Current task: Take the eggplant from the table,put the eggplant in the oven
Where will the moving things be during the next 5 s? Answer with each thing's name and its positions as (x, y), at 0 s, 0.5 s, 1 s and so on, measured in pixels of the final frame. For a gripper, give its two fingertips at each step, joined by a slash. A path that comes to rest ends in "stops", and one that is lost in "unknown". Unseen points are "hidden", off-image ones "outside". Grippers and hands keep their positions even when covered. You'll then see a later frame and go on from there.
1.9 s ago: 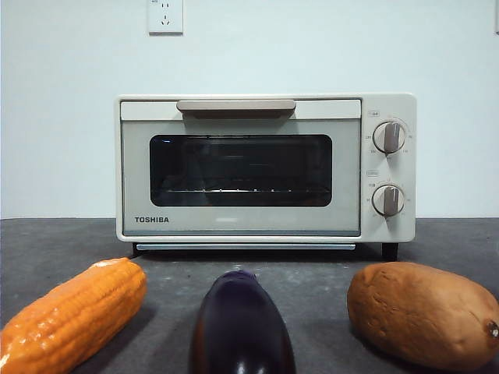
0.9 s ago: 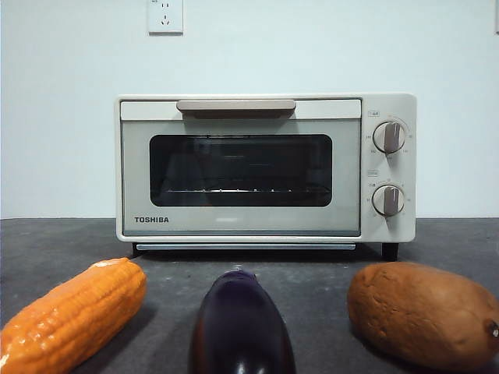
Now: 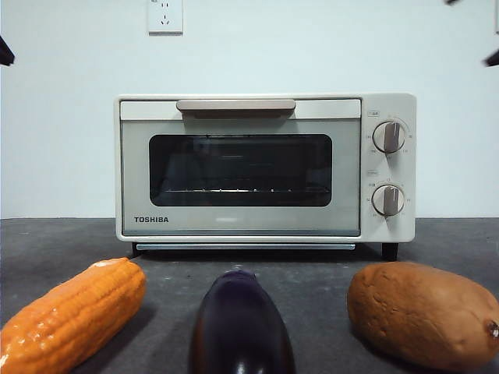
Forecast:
purple eggplant: (242, 330) (242, 330) (242, 330) (267, 333) (347, 89) hidden hidden hidden hidden (433, 5) (276, 97)
oven door with glass window: (241, 167) (241, 167) (241, 167) (241, 167) (241, 167) (241, 167) (239, 168) (236, 186) (233, 252) stops
orange corn cob: (72, 319) (72, 319) (72, 319) (72, 319) (72, 319) (72, 319) (72, 319) (68, 321) (14, 343) (30, 346) (31, 346)
left gripper: (11, 65)/(14, 58) (26, 65)/(29, 58) (29, 65)/(33, 58) (29, 65)/(33, 58) (81, 28)/(85, 23) (201, 65)/(205, 60) (214, 97)/(219, 94) (208, 135)/(215, 132) (176, 104)/(184, 101) (32, 130)/(39, 125) outside
right gripper: (447, 2)/(484, 63) (336, 60)/(394, 123) (217, 215)/(302, 244) (193, 311)/(263, 303) (223, 117)/(269, 101) outside outside outside outside outside (225, 114)/(237, 100)

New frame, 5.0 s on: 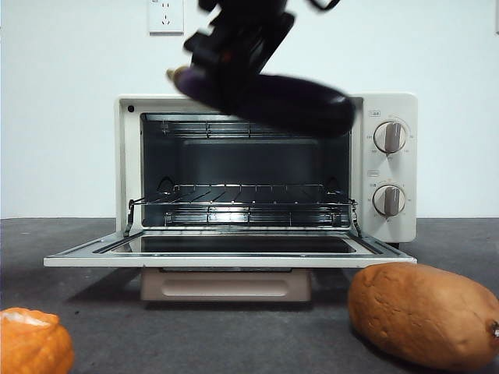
purple eggplant: (269, 101) (269, 162) (268, 177) (264, 179) (263, 180) (263, 180) (263, 180) (263, 180) (264, 178) (265, 167) (262, 165)
oven door with glass window: (233, 252) (233, 252) (233, 252) (233, 252) (233, 252) (233, 252) (233, 252) (233, 252) (234, 249) (239, 209) (241, 166)
left gripper: outside (1, 171)/(5, 164) (1, 170)/(6, 164) (5, 166)/(10, 160) (8, 171)/(14, 165) (25, 212)/(32, 205) (47, 263)/(54, 256) (59, 281)/(67, 272) (70, 277)/(77, 267) (93, 240)/(99, 231) (132, 150)/(136, 144)
right gripper: (225, 114)/(237, 100) (234, 176)/(246, 165) (232, 189)/(245, 179) (217, 191)/(234, 179) (208, 189)/(228, 176) (182, 153)/(200, 144) (188, 70)/(195, 65) outside outside outside outside

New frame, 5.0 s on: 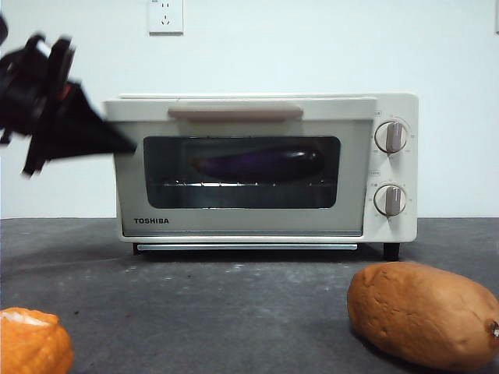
left gripper: (131, 153)/(136, 146) (137, 100)/(141, 95) (101, 88)/(105, 81) (57, 114)/(62, 107) (53, 118)/(58, 111) outside outside outside outside outside outside
right gripper: outside outside (452, 66)/(460, 71) (471, 125)/(475, 131) (478, 119)/(483, 125) (478, 119)/(483, 125) (478, 119)/(483, 125) (478, 119)/(483, 125) (478, 119)/(483, 125) (478, 119)/(483, 125) outside

